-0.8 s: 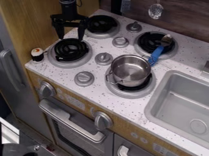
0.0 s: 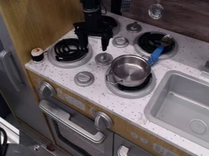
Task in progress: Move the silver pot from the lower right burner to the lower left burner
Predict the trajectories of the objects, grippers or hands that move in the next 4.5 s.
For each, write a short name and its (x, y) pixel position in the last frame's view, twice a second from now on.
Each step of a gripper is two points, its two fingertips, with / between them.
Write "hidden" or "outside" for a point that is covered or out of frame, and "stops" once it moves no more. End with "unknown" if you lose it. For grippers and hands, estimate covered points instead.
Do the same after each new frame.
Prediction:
silver pot: (131, 70) (131, 70) (131, 70) (131, 70) (131, 70) (119, 64) (96, 50) (79, 42) (72, 42) (66, 42)
black robot gripper: (84, 49)/(104, 51) (105, 58)/(125, 62) (125, 66)/(146, 73) (133, 73)/(151, 81) (134, 80)/(146, 88) (127, 74)/(134, 79) (109, 55)/(112, 58) (93, 47)/(96, 49) (85, 49)/(88, 51) (79, 50)/(82, 53)

